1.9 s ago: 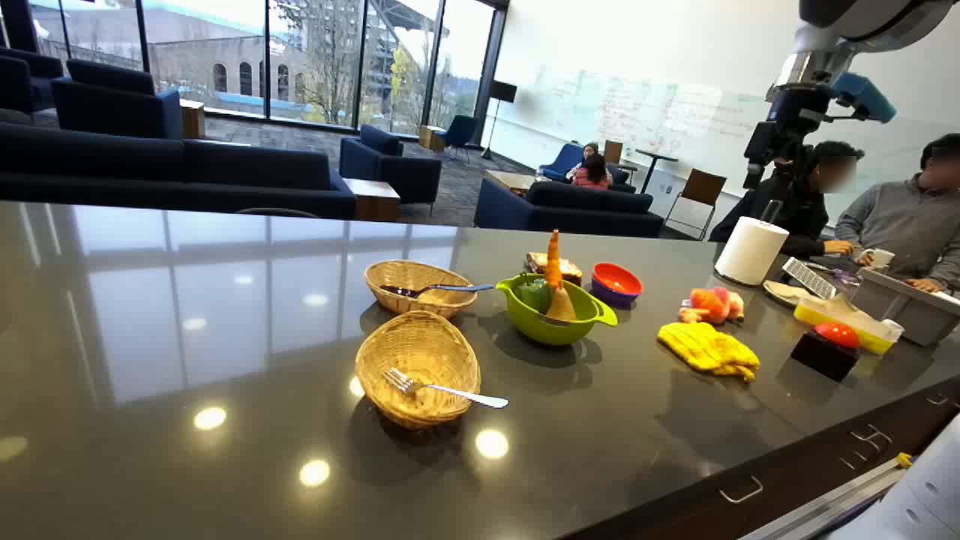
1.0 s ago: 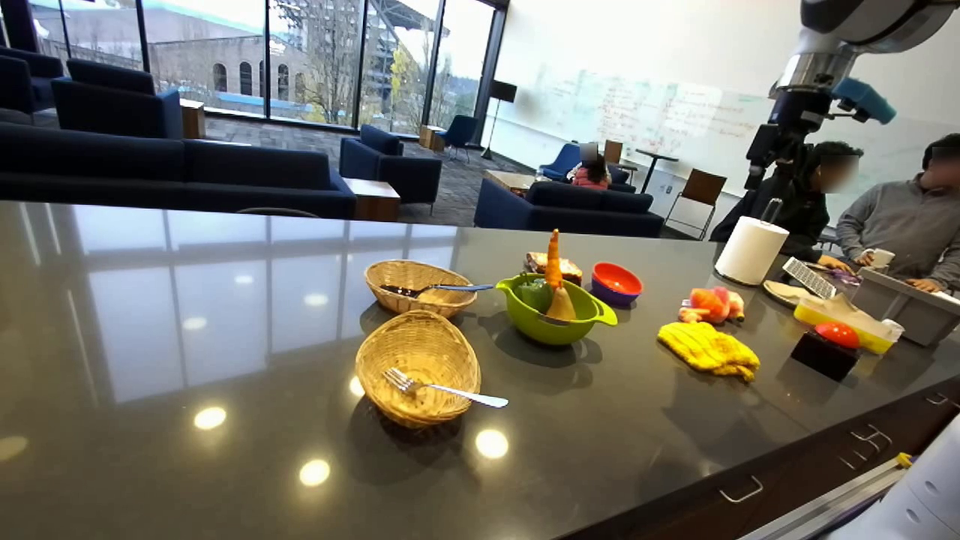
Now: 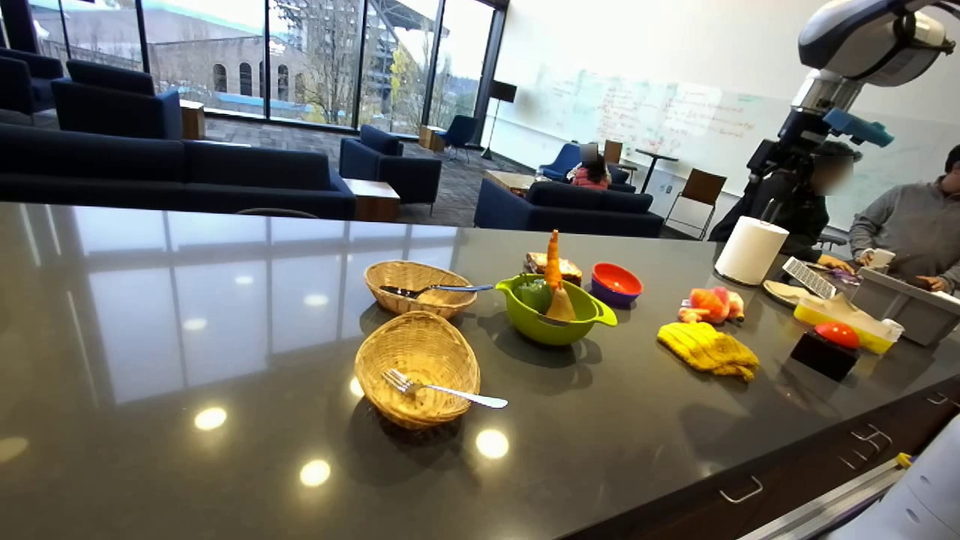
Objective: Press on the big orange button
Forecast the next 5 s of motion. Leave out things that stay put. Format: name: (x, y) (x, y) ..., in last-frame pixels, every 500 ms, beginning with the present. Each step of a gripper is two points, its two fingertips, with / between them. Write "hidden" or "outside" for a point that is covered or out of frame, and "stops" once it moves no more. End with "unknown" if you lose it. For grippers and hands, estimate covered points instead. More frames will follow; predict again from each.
gripper: (777, 204)/(750, 197) (782, 200)/(752, 189) (781, 200)/(751, 189) (779, 201)/(749, 190) (785, 207)/(753, 198) (812, 209)/(778, 201) (849, 225)/(812, 217) (868, 244)/(828, 235) (866, 266)/(825, 255) (862, 285)/(828, 275) (853, 296)/(845, 294)

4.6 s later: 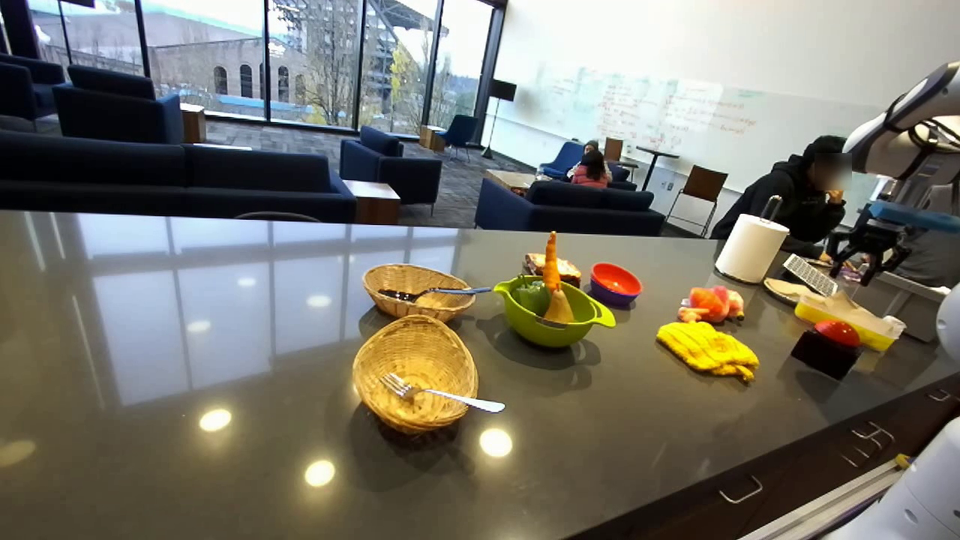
gripper: (861, 288)/(832, 280) (849, 296)/(846, 295) (842, 301)/(842, 301) (852, 310)/(851, 310) (848, 323)/(848, 323) (841, 326)/(841, 326) (832, 311)/(832, 311) (836, 277)/(835, 277) (795, 256)/(795, 255) (766, 246)/(766, 246) (741, 236)/(741, 236)

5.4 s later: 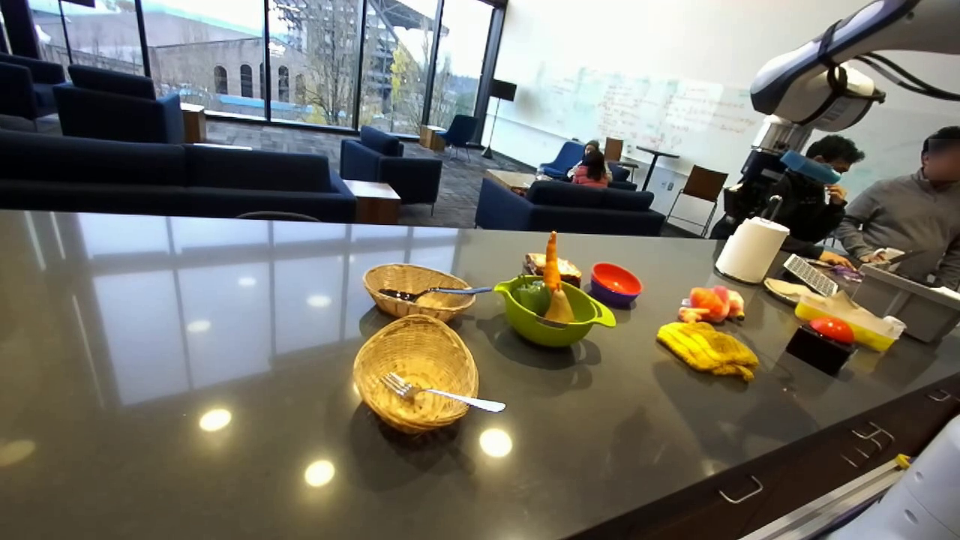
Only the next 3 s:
gripper: (728, 235)/(727, 235) (719, 237)/(719, 237) (707, 236)/(706, 236) (702, 228)/(702, 228) (713, 226)/(712, 226) stops

